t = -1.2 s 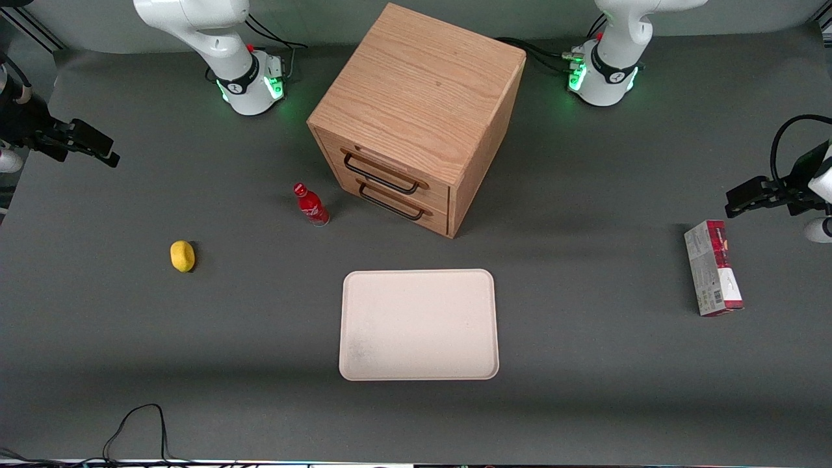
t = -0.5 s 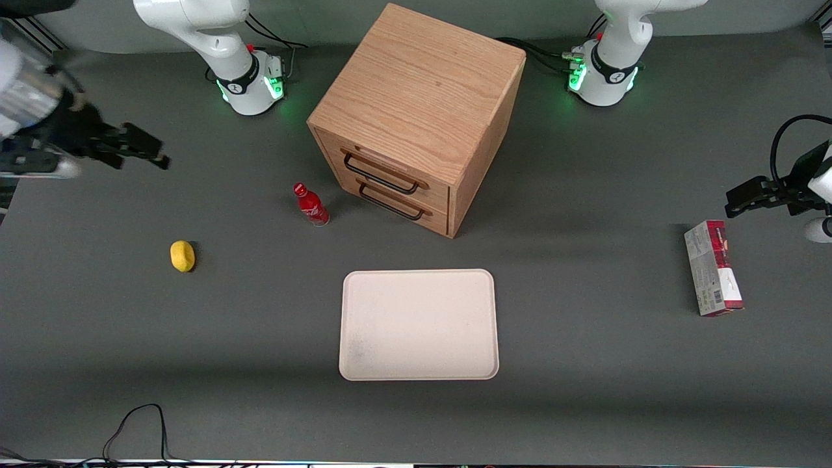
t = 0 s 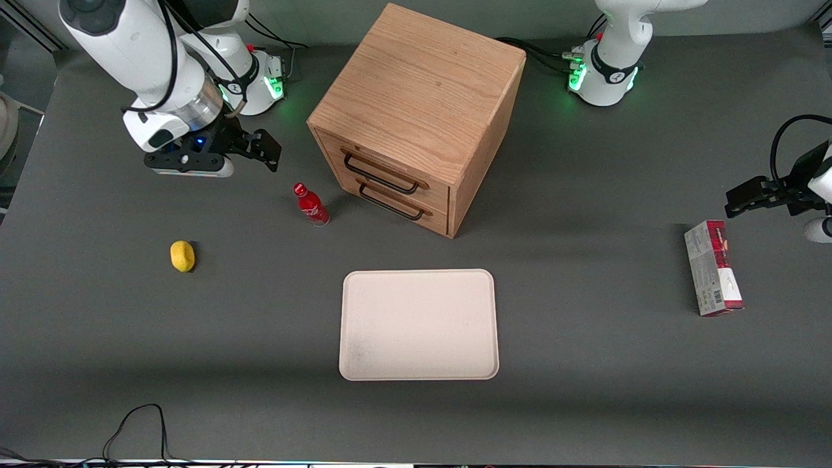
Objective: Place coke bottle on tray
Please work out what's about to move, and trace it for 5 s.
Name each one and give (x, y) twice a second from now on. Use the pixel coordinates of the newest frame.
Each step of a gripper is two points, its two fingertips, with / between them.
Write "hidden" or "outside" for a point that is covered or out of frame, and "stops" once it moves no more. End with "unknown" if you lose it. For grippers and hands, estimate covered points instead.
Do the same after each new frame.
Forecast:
red coke bottle: (311, 204) (311, 204) (311, 204) (311, 204) (312, 205) (311, 208) (294, 218) (265, 232) (286, 278) (317, 323) (330, 338)
gripper: (230, 166)/(274, 168) (257, 183)/(296, 185) (278, 194)/(313, 195) (283, 194)/(318, 195) (296, 195)/(316, 196) (300, 197)/(311, 197) (270, 200)/(284, 201) (235, 211)/(251, 212) (261, 263)/(278, 263) (296, 315)/(312, 314) (331, 344)/(346, 343)

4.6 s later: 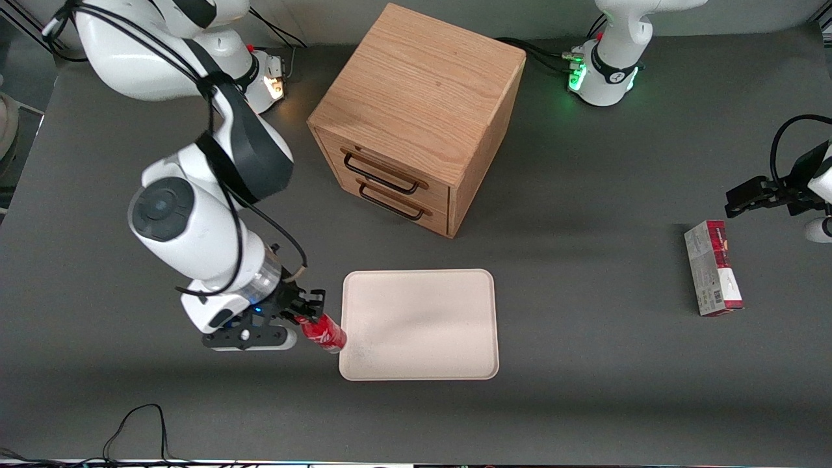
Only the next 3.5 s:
red coke bottle: (322, 331) (332, 340) (342, 348) (347, 352) stops
gripper: (302, 321)/(318, 321) (333, 346)/(348, 345) (335, 340)/(349, 339) (322, 346)/(358, 343) (302, 342)/(345, 339) (197, 277)/(246, 273) (88, 173)/(135, 176) (83, 154)/(129, 157)

